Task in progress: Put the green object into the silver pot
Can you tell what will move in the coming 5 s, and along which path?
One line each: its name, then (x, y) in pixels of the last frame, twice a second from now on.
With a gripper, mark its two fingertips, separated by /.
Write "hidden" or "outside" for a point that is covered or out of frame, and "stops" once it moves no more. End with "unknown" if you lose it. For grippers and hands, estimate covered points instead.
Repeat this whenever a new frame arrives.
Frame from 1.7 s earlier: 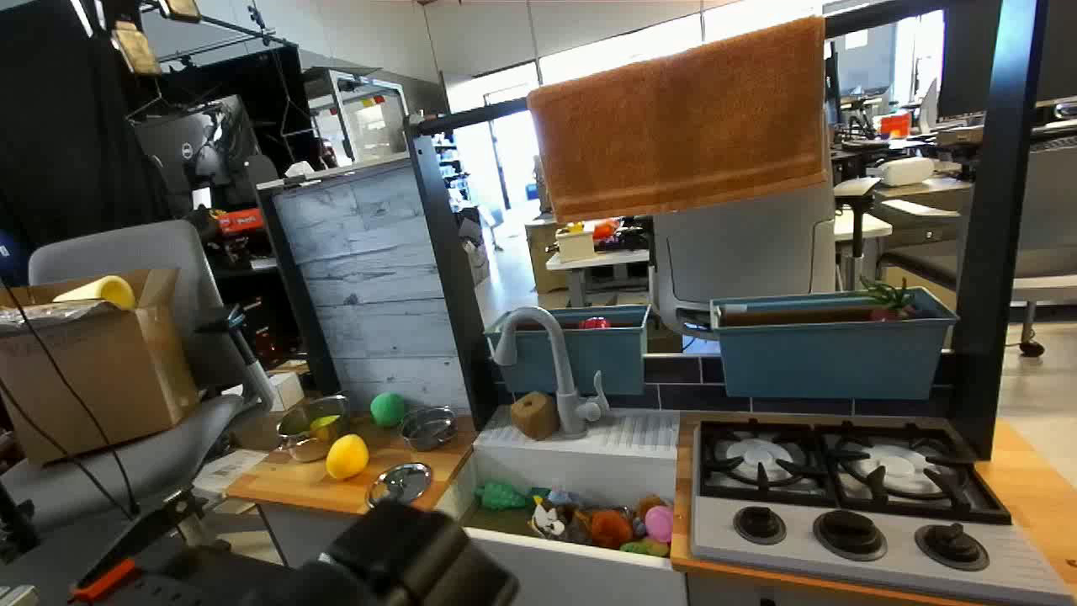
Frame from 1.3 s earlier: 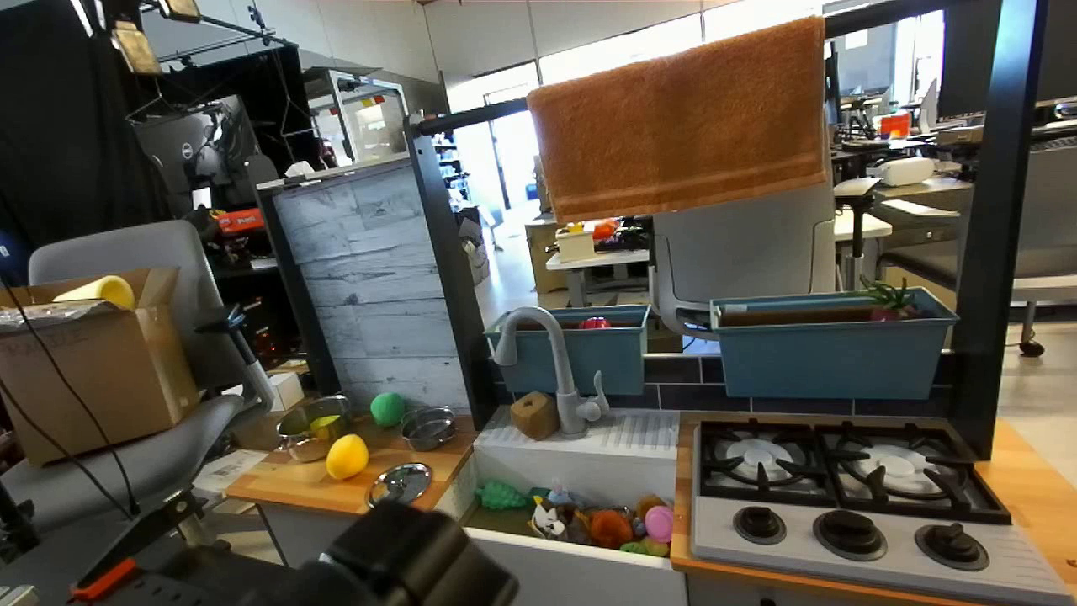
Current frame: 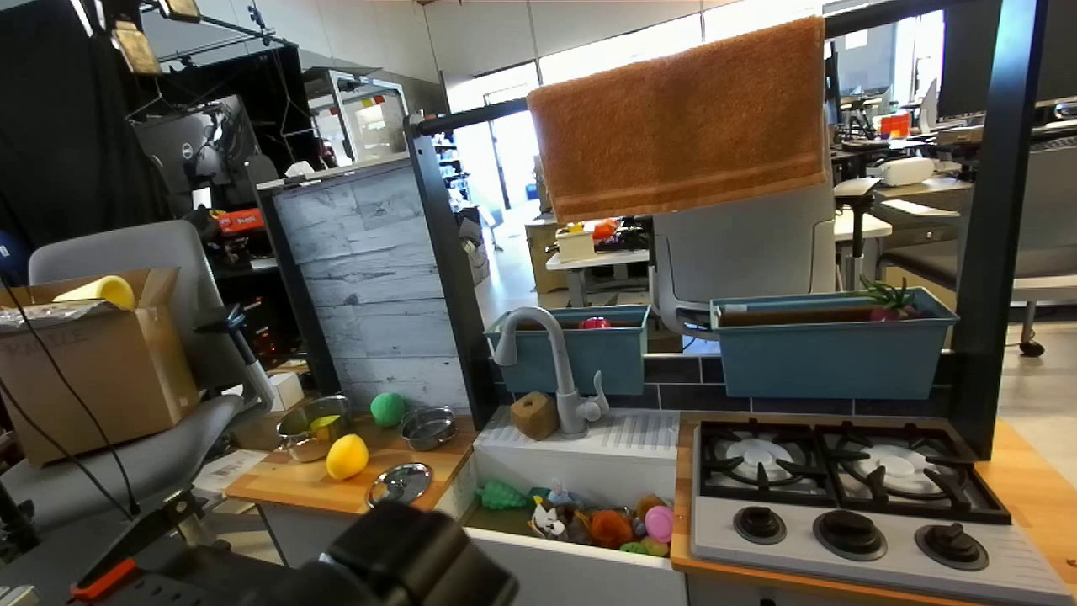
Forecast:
gripper: (181, 18)/(148, 71) (181, 18)/(148, 71) (259, 107)/(216, 141) (356, 269)/(313, 283) (383, 341)/(350, 343) (379, 374)/(351, 370) (399, 388)/(375, 382) (395, 397)/(371, 390) (394, 412)/(371, 405) (392, 418)/(380, 415) (390, 417)/(390, 417)

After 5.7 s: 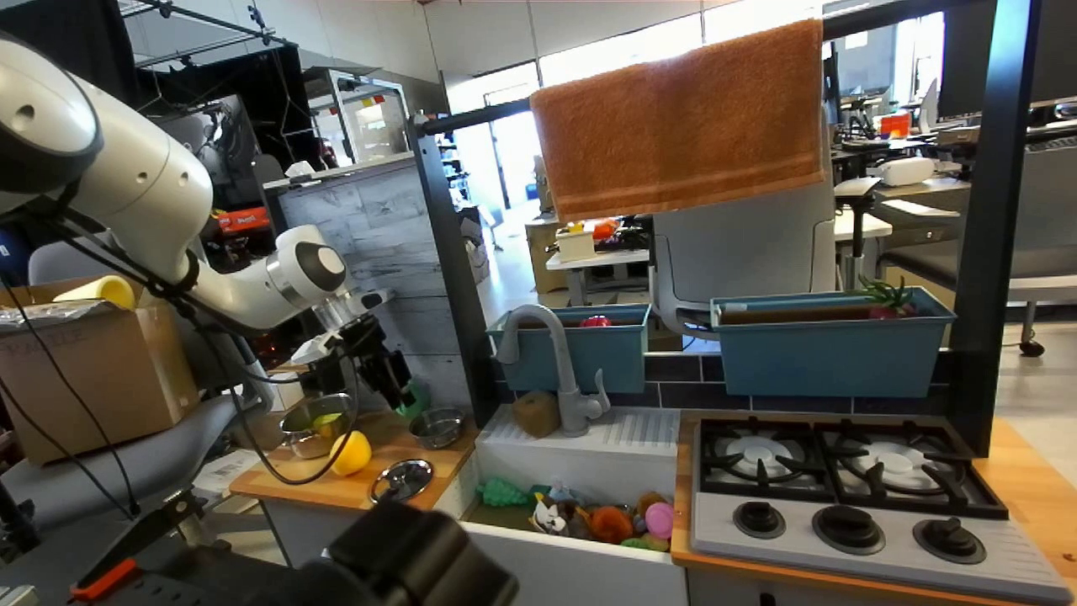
green ball: (411, 397) (411, 401) (412, 404) (411, 403) (372, 380) (354, 392) (337, 403) (327, 405) stops
gripper: (409, 404)/(397, 405) (420, 393)/(398, 399) (425, 393)/(411, 395) (417, 397)/(413, 398) (380, 373)/(377, 374) (367, 377)/(364, 377) (347, 397)/(343, 397) (331, 402)/(327, 403) (321, 388)/(317, 388) stops

